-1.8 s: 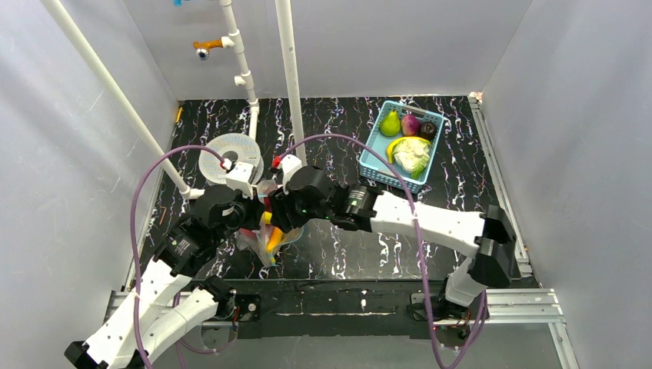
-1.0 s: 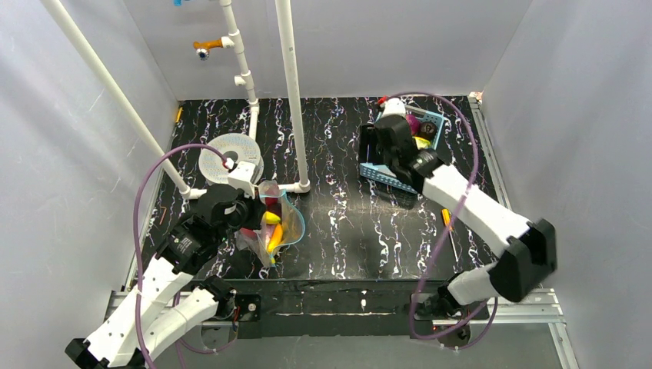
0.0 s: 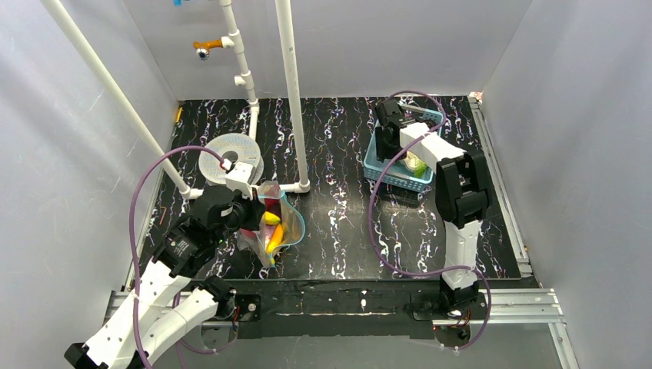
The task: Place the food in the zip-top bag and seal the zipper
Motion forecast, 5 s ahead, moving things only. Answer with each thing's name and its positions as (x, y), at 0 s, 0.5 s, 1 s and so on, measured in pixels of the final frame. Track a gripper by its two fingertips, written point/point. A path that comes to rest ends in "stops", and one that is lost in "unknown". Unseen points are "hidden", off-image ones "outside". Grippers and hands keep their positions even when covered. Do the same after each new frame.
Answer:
yellow banana: hidden hidden hidden hidden (380, 121) (357, 151) (304, 210) (274, 226) (268, 211) (264, 202) (267, 211)
robot's right gripper: (382, 160)/(395, 159) (382, 161)/(397, 159) (378, 158)/(393, 157) (383, 157)/(385, 157) (377, 130)/(378, 130) (360, 182)/(360, 182) (321, 241)/(320, 241) (287, 249)/(287, 248) (275, 231)/(275, 231) (268, 218)/(268, 218) (273, 230)/(277, 226)

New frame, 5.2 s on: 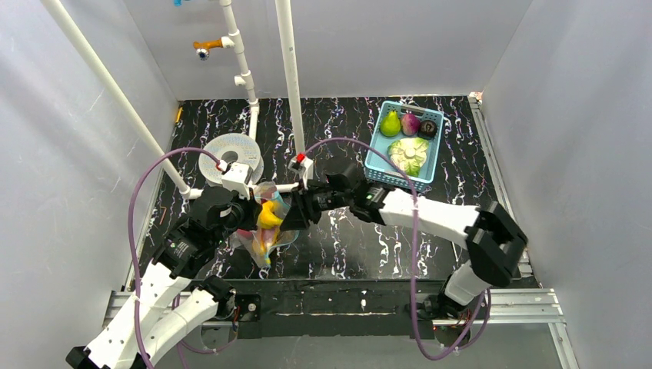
clear zip-top bag: (265, 224) (266, 224) (265, 225) (271, 227) (276, 228) (273, 227) (272, 220) (280, 217) stops
yellow banana: (268, 215) (273, 221) (272, 220) (272, 218) (271, 217) (266, 216) (267, 208) (279, 207) (286, 209) stops
yellow banana: (265, 242) (264, 242) (264, 243) (268, 245) (272, 246) (268, 243) (268, 237) (276, 233) stops
orange-yellow mango: (266, 223) (266, 224) (266, 225) (278, 238) (290, 249) (285, 244) (281, 239) (288, 236) stops
red apple: (246, 230) (246, 230) (246, 231) (255, 237) (263, 244) (258, 244) (255, 234) (262, 228) stops
purple eggplant: (267, 226) (268, 228) (268, 229) (274, 230) (280, 228) (276, 221) (275, 212) (286, 209) (292, 209) stops
robot's left gripper: (261, 205)/(261, 205) (262, 205)/(262, 205) (261, 205)/(261, 205) (261, 199)/(261, 199) (269, 214)/(269, 214) (260, 208)/(260, 208) (259, 196)/(259, 196) (273, 196)/(273, 196) (277, 198)/(277, 198) stops
robot's right gripper: (280, 228)/(284, 221) (287, 228)/(297, 218) (291, 228)/(300, 222) (280, 204)/(280, 204) (290, 218)/(290, 218) (289, 211)/(289, 210) (301, 180)/(316, 175) (373, 142)/(396, 147) (399, 114)/(425, 114) (400, 125)/(423, 121) (407, 121)/(416, 119)

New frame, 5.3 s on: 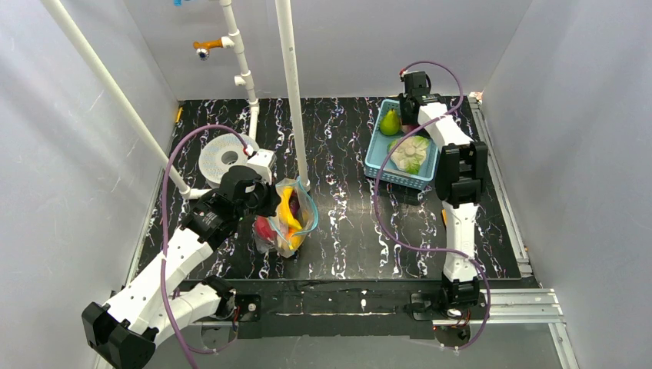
clear zip-top bag: (284, 219) (284, 219) (284, 219) (284, 219) (285, 219) (285, 219) (280, 221) (265, 225) (260, 224) (259, 228) (263, 231)
yellow banana: (287, 209) (287, 209) (287, 209) (287, 209) (288, 209) (288, 209) (282, 211) (262, 216) (253, 213) (252, 215) (256, 220)
purple-red onion: (410, 123) (405, 111) (356, 164) (311, 197) (296, 211) (296, 216) (289, 215) (273, 215) (265, 214) (265, 218) (270, 218)
yellow banana: (280, 232) (280, 232) (280, 232) (280, 232) (280, 232) (280, 232) (274, 233) (255, 235) (250, 233) (250, 237) (253, 241)
orange-yellow mango: (293, 237) (293, 237) (293, 237) (293, 237) (294, 237) (294, 237) (290, 238) (279, 241) (276, 240) (273, 244) (280, 245)
red apple: (265, 228) (265, 228) (265, 228) (265, 228) (265, 228) (265, 228) (261, 233) (250, 246) (248, 245) (247, 251) (255, 255)
robot's left gripper: (279, 197)/(279, 197) (279, 197)/(279, 197) (279, 197)/(279, 197) (278, 197)/(278, 197) (278, 197)/(278, 197) (277, 196)/(277, 196) (272, 200)/(272, 200) (250, 198)/(250, 198) (244, 202)/(244, 202) (243, 204)/(243, 204) (249, 209)/(249, 209)
robot's right gripper: (407, 120)/(415, 119) (405, 112)/(415, 113) (360, 169)/(369, 168) (313, 203)/(320, 195) (292, 199)/(302, 189) (292, 203)/(311, 185) (302, 221)/(320, 203) (295, 241)/(309, 220) (280, 251)/(292, 229) (277, 255)/(286, 234) (282, 239)/(284, 236)

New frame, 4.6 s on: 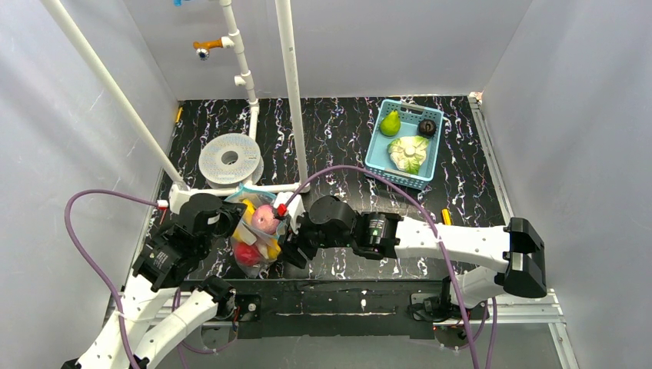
clear zip-top bag: (258, 230) (266, 231) (279, 229) (305, 228) (308, 228) (307, 227) (307, 223) (302, 222) stops
yellow banana: (252, 217) (258, 222) (282, 233) (308, 239) (312, 239) (310, 238) (308, 233) stops
purple-red onion: (265, 219) (271, 218) (265, 223) (294, 228) (294, 231) hidden hidden hidden hidden hidden hidden
yellow banana: (250, 240) (255, 242) (279, 244) (301, 251) (304, 253) (306, 251) stops
orange-yellow mango: (272, 247) (283, 244) (299, 231) (319, 229) (322, 226) (324, 222) (325, 214) (320, 210) stops
red apple: (247, 254) (261, 255) (310, 249) (326, 251) (327, 252) (328, 248) (331, 240) stops
robot's left gripper: (245, 205)/(245, 205) (249, 209)/(249, 209) (221, 208)/(235, 196) (253, 198)/(277, 209) (296, 197)/(308, 221) (309, 213)/(315, 224) (313, 219)/(313, 219) (312, 219)/(312, 219) (312, 219)/(312, 219) (312, 220)/(312, 220) (309, 210)/(314, 217)
robot's right gripper: (277, 257)/(285, 236) (285, 235)/(285, 234) (297, 210)/(297, 209) (315, 220)/(315, 220) (320, 219)/(320, 218) (326, 215)/(326, 215) (327, 226)/(340, 198) (330, 214)/(343, 191) (330, 204)/(333, 187) (323, 200)/(320, 191) (320, 198)/(320, 198)

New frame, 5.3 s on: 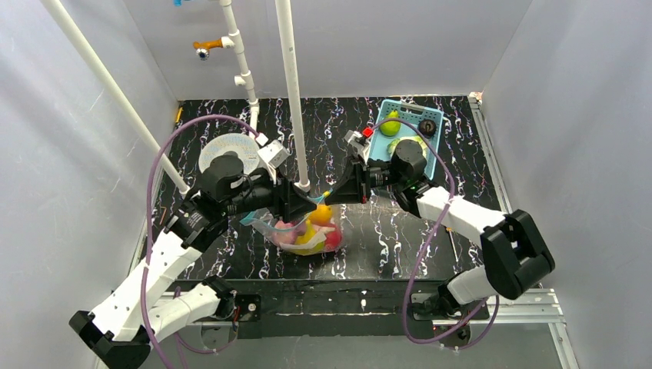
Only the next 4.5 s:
clear zip-top bag: (300, 225) (302, 228) (303, 228) (303, 228) (307, 228) (320, 227) (323, 225) (334, 210) (359, 204) (365, 204)
yellow banana: (306, 235) (307, 239) (308, 240) (308, 240) (311, 239) (325, 234) (329, 233) (326, 220) (346, 204) (351, 201)
purple-red onion: (285, 230) (289, 231) (289, 232) (289, 233) (291, 234) (304, 236) (307, 234) (321, 207) (357, 186) (365, 182)
yellow banana: (308, 247) (310, 248) (311, 249) (311, 249) (312, 249) (318, 251) (320, 250) (323, 235) (339, 213) (342, 209)
orange-yellow mango: (320, 214) (322, 217) (323, 218) (323, 218) (324, 218) (330, 216) (333, 214) (349, 212) (369, 217) (373, 218)
red apple: (331, 239) (333, 242) (333, 243) (333, 243) (335, 242) (344, 240) (347, 239) (347, 236) (350, 231) (351, 229)
purple eggplant: (301, 229) (304, 233) (305, 233) (305, 233) (307, 233) (321, 232) (325, 230) (334, 216) (356, 203) (361, 201)
robot's left gripper: (308, 193)/(315, 203) (327, 191)/(335, 202) (327, 196)/(332, 204) (327, 199)/(328, 200) (316, 202)/(316, 203) (288, 215)/(288, 215) (277, 223)/(278, 223) (257, 210)/(277, 224) (240, 204)/(264, 215) (168, 175)/(209, 181)
robot's right gripper: (324, 200)/(324, 200) (324, 208)/(324, 208) (324, 208)/(324, 208) (324, 209)/(324, 209) (326, 205)/(326, 205) (354, 188)/(354, 188) (361, 191)/(361, 191) (376, 188)/(376, 188) (413, 211)/(421, 216) (430, 169)/(462, 177)

